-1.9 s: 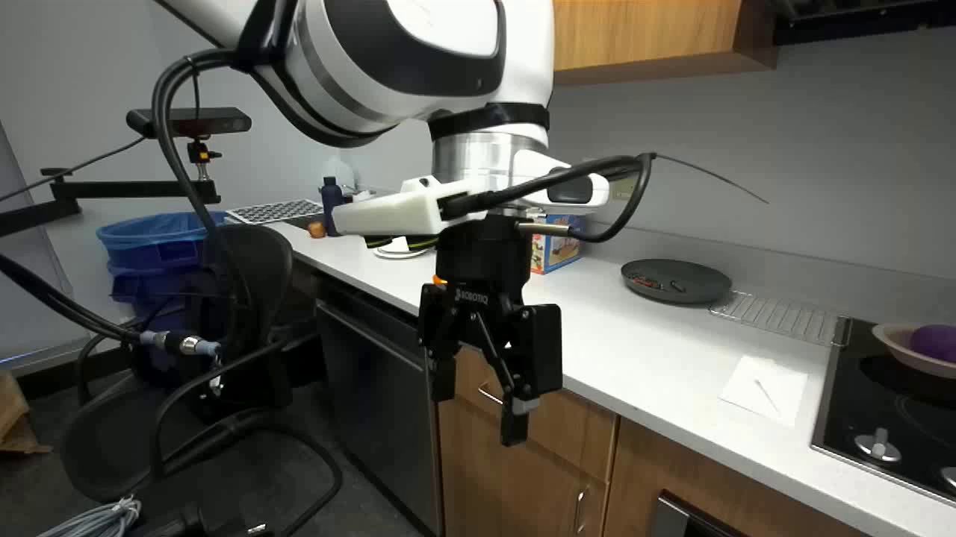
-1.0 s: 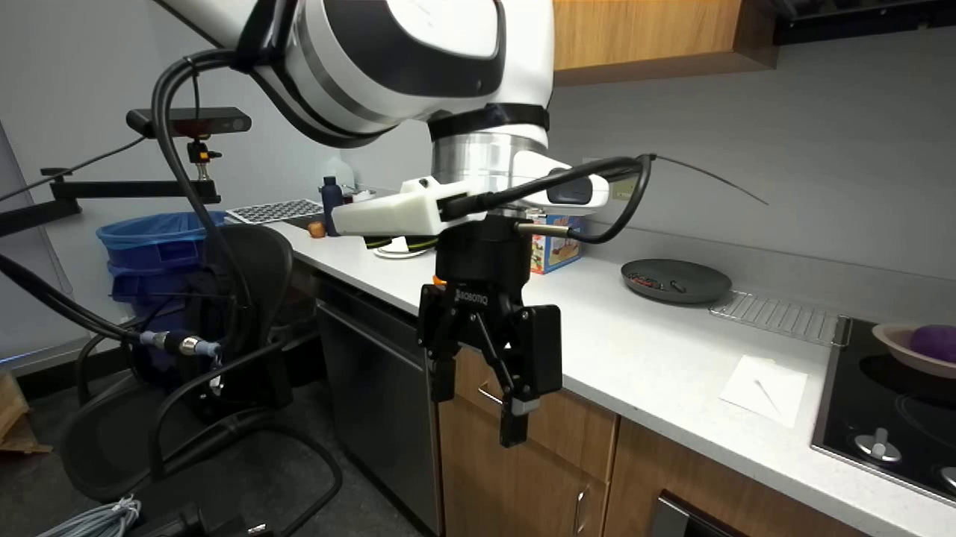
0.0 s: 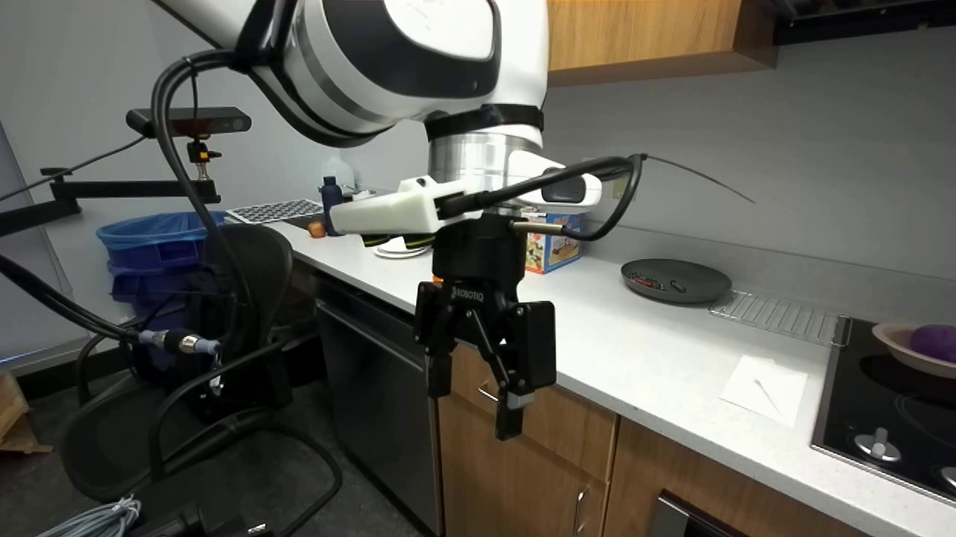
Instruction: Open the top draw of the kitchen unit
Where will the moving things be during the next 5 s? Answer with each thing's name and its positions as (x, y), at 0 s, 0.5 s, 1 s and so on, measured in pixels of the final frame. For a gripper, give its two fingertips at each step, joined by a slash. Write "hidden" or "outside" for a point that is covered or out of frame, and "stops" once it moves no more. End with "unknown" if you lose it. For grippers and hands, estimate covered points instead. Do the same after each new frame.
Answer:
gripper: (507, 436)/(443, 399) (495, 395)/(443, 368) (525, 394)/(485, 362) (510, 401)/(473, 370) (508, 405)/(471, 374) (486, 431)/(459, 395) (488, 426)/(471, 389) (489, 417)/(475, 379) (484, 427)/(474, 388) (478, 435)/(478, 394) (480, 440)/(487, 398)

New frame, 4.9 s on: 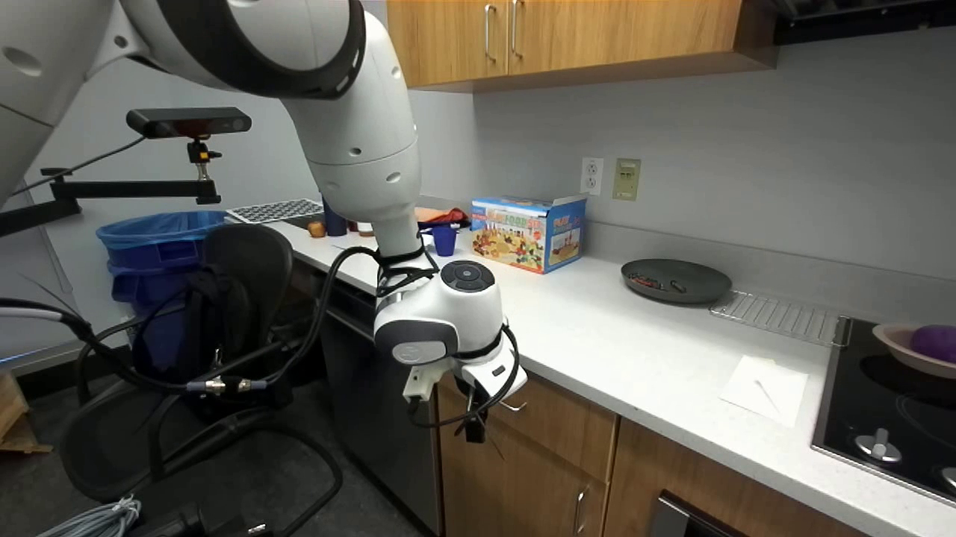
wooden drawer with metal handle: (520, 401) (520, 401) (520, 401) (519, 402) (517, 406) (512, 413) stops
gripper: (479, 439)/(485, 397) (492, 439)/(501, 396) (497, 446)/(507, 404) (498, 450)/(510, 407) (493, 457)/(506, 414) (439, 438)/(454, 395) (363, 432)/(379, 385) (325, 440)/(343, 392) (329, 441)/(347, 394) (363, 422)/(376, 372) (373, 385)/(381, 337)

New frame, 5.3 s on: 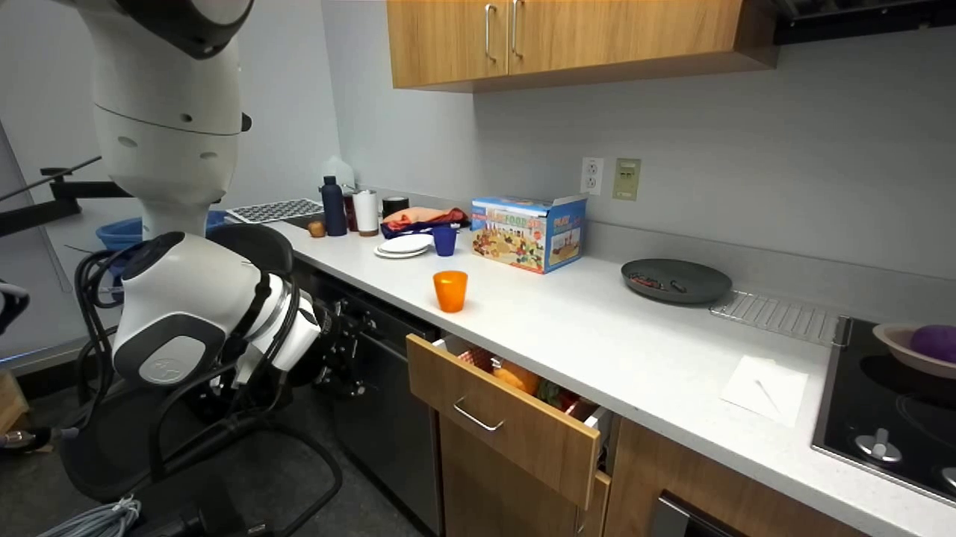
gripper: (373, 386)/(381, 338) (403, 391)/(410, 344) (448, 358)/(448, 313) (454, 345)/(453, 301) (474, 366)/(463, 325) (494, 368)/(469, 333) (496, 378)/(469, 345) (526, 379)/(490, 353) (530, 358)/(493, 337) (526, 368)/(488, 349) (532, 379)/(494, 360)

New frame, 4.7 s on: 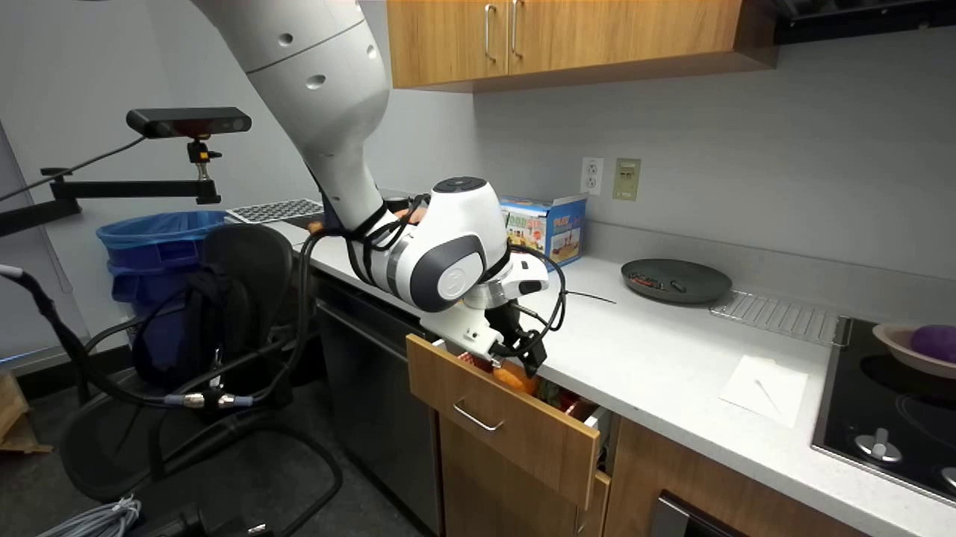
wooden drawer with metal handle: (508, 416) (508, 416) (507, 417) (503, 421) (499, 425) (487, 433) (468, 442) (452, 449) (442, 453) stops
checkered basket of toy food: (533, 385) (533, 385) (532, 386) (528, 390) (523, 393) (507, 404) (476, 425) (442, 450) (426, 462) stops
gripper: (530, 374)/(493, 355) (530, 383)/(493, 363) (531, 393)/(495, 373) (534, 403)/(498, 381) (524, 419)/(488, 395) (502, 438)/(466, 410) (466, 468)/(431, 436) (421, 506)/(388, 466) (393, 526)/(367, 479) (393, 522)/(369, 479) (412, 489)/(385, 462)

